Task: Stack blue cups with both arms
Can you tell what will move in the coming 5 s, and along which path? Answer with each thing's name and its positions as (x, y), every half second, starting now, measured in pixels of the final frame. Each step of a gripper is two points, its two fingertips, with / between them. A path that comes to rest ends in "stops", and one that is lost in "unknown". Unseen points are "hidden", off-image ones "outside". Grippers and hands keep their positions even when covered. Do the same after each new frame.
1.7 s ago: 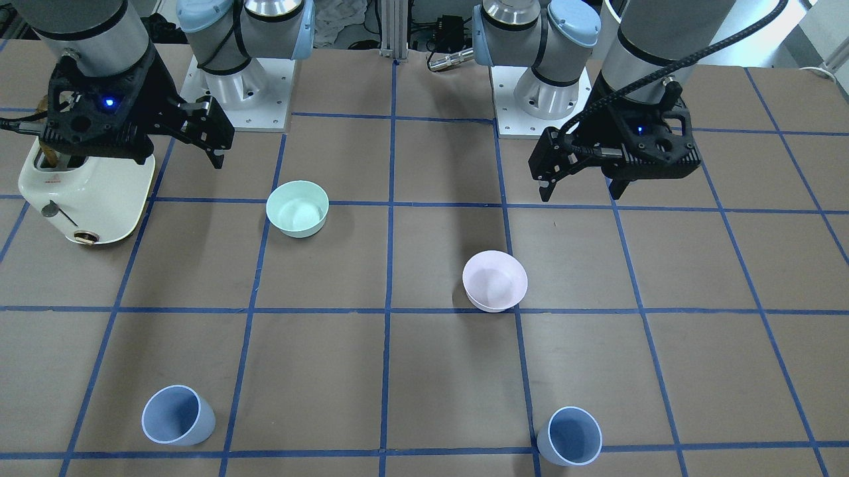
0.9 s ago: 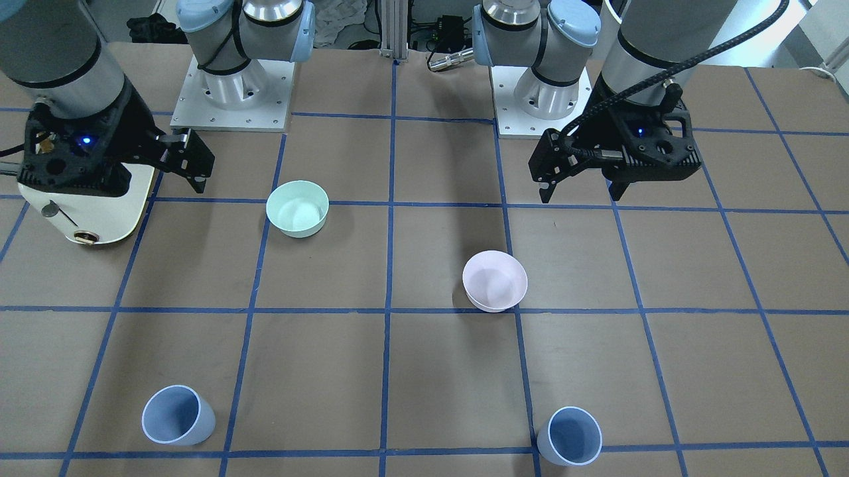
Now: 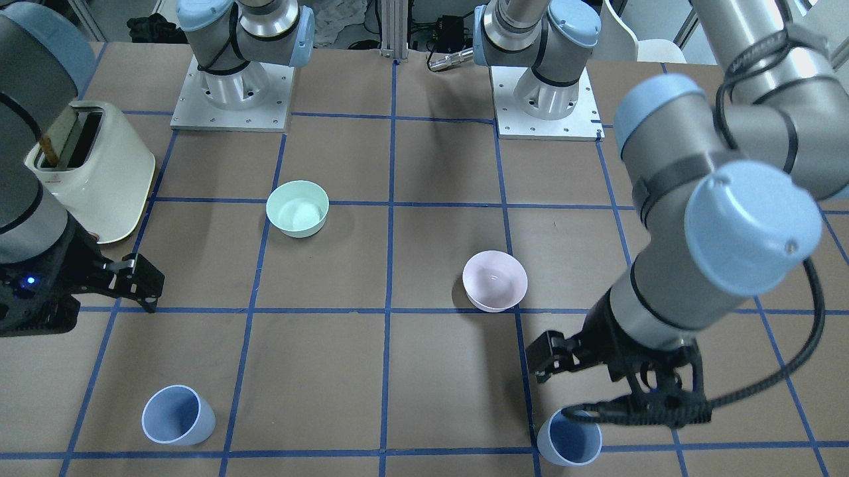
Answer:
blue cup: (178, 415) (178, 415) (178, 415) (177, 413) (175, 400) (173, 388) (167, 372) (153, 349) (138, 326) (185, 304) (256, 282)
blue cup: (569, 436) (569, 436) (569, 436) (560, 430) (497, 387) (435, 344) (389, 310) (387, 301) (384, 292) stops
robot's left gripper: (608, 366)/(541, 367) (584, 436)/(523, 436) (575, 444)/(520, 443) (548, 440)/(534, 439) (517, 413)/(515, 412) (411, 351)/(408, 351) (364, 300)/(361, 300) (377, 294)/(353, 292) (440, 272)/(378, 272) (525, 151)/(459, 147) (564, 144)/(506, 141)
robot's right gripper: (153, 302)/(81, 307) (152, 368)/(81, 376) (162, 406)/(97, 414) (178, 417)/(117, 425) (175, 418)/(138, 423) (161, 408)/(159, 408) (140, 369)/(137, 369) (116, 344)/(113, 344) (109, 332)/(106, 332) (146, 317)/(143, 317) (227, 291)/(223, 292)

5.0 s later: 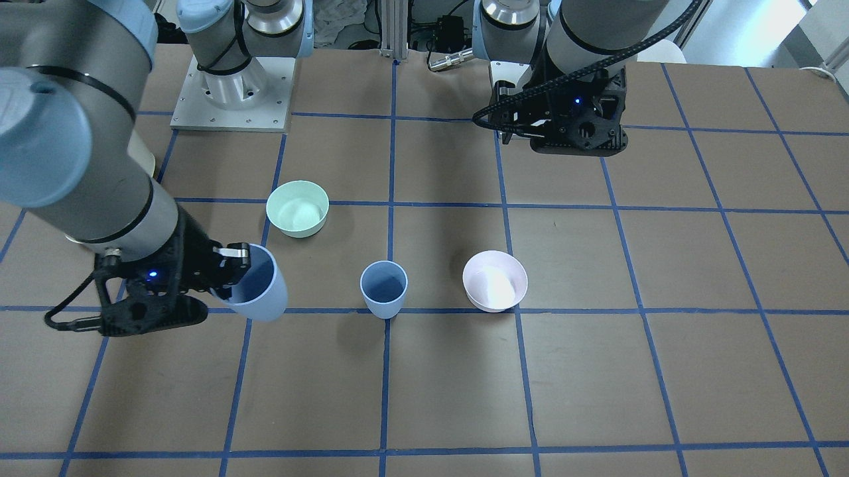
blue cup: (256, 282) (308, 276) (359, 270) (388, 268) (385, 272) stops
robot's left gripper: (564, 144)/(506, 141) (594, 184)/(528, 181) (615, 191)/(549, 191) stops
robot's right gripper: (227, 291)/(223, 292) (320, 271)/(317, 271) (358, 264)/(355, 264) (362, 262)/(359, 262) (362, 263)/(359, 262) (369, 266)/(353, 266) (367, 277)/(309, 273) (291, 253)/(225, 249) (224, 184)/(152, 181) (227, 165)/(157, 162) (227, 166)/(158, 163)

